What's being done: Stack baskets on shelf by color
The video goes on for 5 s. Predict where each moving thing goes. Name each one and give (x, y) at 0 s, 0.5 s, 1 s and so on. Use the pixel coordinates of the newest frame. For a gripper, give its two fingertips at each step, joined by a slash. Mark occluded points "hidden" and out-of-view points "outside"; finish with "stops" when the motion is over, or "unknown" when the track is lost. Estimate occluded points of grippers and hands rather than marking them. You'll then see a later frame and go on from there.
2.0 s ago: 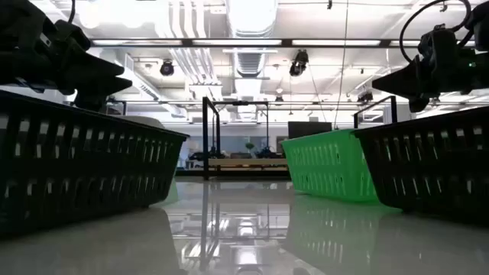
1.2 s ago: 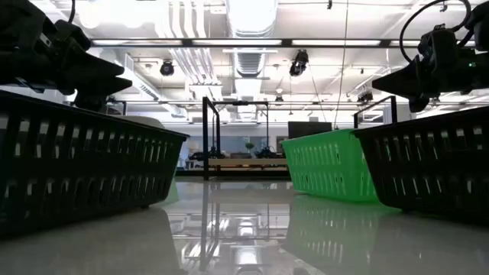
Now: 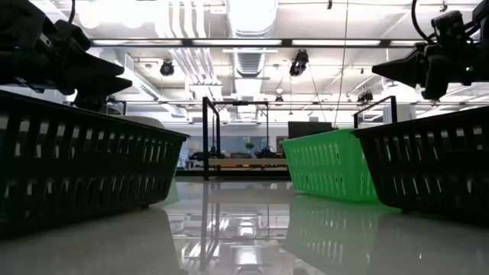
green slotted basket: (348, 164) (348, 164) (348, 164) (348, 164) (349, 160) (348, 147) (310, 139) (258, 88) (240, 134) (239, 145) (240, 146)
black slotted basket: (443, 164) (443, 164) (443, 164) (443, 164) (450, 164) (476, 163) stops
robot's right gripper: (369, 96)/(369, 96) (378, 60)/(378, 60) (339, 71)/(339, 71) (324, 116)/(322, 122) (300, 155)/(305, 159) (307, 210)/(308, 204) (314, 136)/(313, 136) (256, 89)/(256, 89) (235, 136)/(235, 136) (234, 141)/(234, 141) (241, 130)/(242, 127)

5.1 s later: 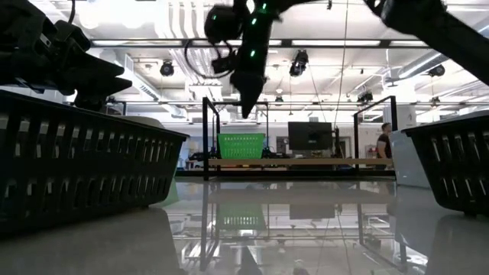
white bin with handle slots: (446, 152) (446, 152) (446, 152) (446, 152) (438, 143) (425, 127) (376, 116) (336, 110) (346, 124) (350, 135) (350, 139)
robot's right gripper: (246, 123)/(247, 121) (322, 94)/(323, 93) (470, 81)/(458, 89) outside outside outside (346, 94)/(346, 94) (335, 127)/(335, 127) (345, 142)/(345, 142) (351, 147)/(348, 144) (349, 144)/(345, 139)

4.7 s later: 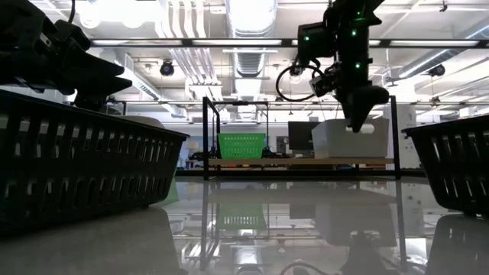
black slotted basket: (478, 163) (478, 163) (478, 163) (478, 163) (478, 163) (455, 139) (359, 83) (288, 96) (289, 125) (293, 135) (295, 142)
robot's right gripper: (350, 145)/(346, 140) (348, 142)/(345, 137) (356, 121)/(353, 116) outside outside outside (360, 85)/(360, 84) (274, 94)/(274, 94) (282, 124)/(282, 124) (287, 142)/(287, 141) (290, 142)/(290, 140)

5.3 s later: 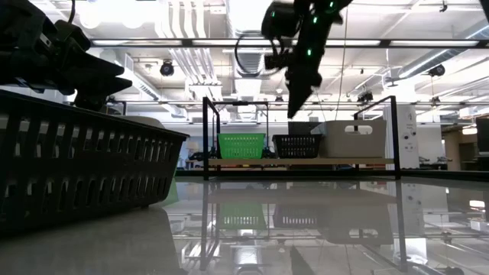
robot's left gripper: (129, 90)/(123, 81) (129, 90)/(123, 81) (129, 90)/(123, 81) (130, 88)/(124, 79) (131, 24)/(123, 10) (146, 5)/outside outside (251, 38)/(251, 25) (135, 86)/(129, 73) outside outside
robot's right gripper: (286, 126)/(286, 125) (247, 131)/(247, 132) (240, 133)/(242, 133) (327, 153)/(326, 152) (323, 168)/(324, 167) (313, 170)/(314, 169) (311, 174)/(312, 173) (320, 174)/(320, 172) (323, 174)/(324, 173) (310, 162)/(311, 160) (299, 161)/(301, 160)

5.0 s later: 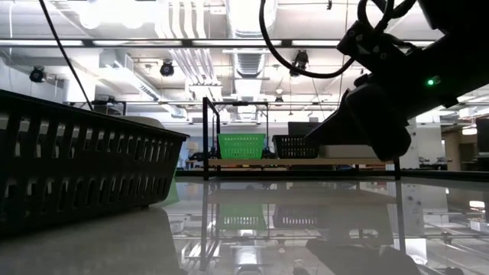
green slotted basket: hidden hidden hidden (121, 22) (245, 81) (241, 107) (238, 118) (240, 121) (241, 122) (242, 126) (241, 132)
robot's left gripper: outside outside outside outside (233, 87)/(233, 87) (231, 109)/(231, 109) (227, 118)/(227, 118) (229, 117)/(229, 118) (239, 114)/(239, 116) (241, 112)/(241, 112) (238, 122)/(238, 123)
robot's right gripper: (299, 161)/(301, 160) (301, 162)/(302, 160) (317, 169)/(318, 167) (335, 176)/(335, 173) (357, 195)/(357, 193) (350, 181)/(351, 179) stops

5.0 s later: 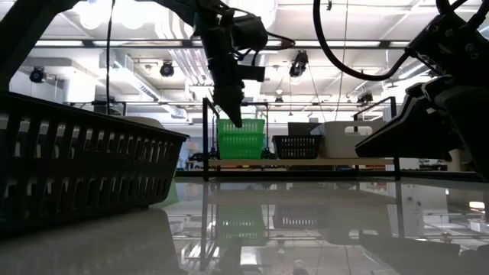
green slotted basket: (241, 132) (241, 139) (241, 143) (241, 143) (241, 143) hidden hidden hidden hidden hidden hidden
black slotted basket: (76, 162) (76, 162) (76, 162) (76, 162) (98, 158) (238, 146) (302, 144) stops
robot's left gripper: (238, 122)/(238, 123) (242, 93)/(243, 95) (229, 63)/(222, 62) outside (29, 170)/(18, 170) (249, 118)/(258, 108) (191, 35)/(187, 9) (177, 34)/(172, 8) (173, 44)/(168, 23) (164, 74)/(162, 62) (168, 89)/(168, 84)
robot's right gripper: (349, 179)/(350, 177) (348, 178)/(349, 176) (329, 153)/(330, 153) outside outside outside (420, 16)/(409, 20) (349, 134)/(350, 132) (278, 142)/(279, 143) (353, 135)/(354, 134) (289, 144)/(289, 144)

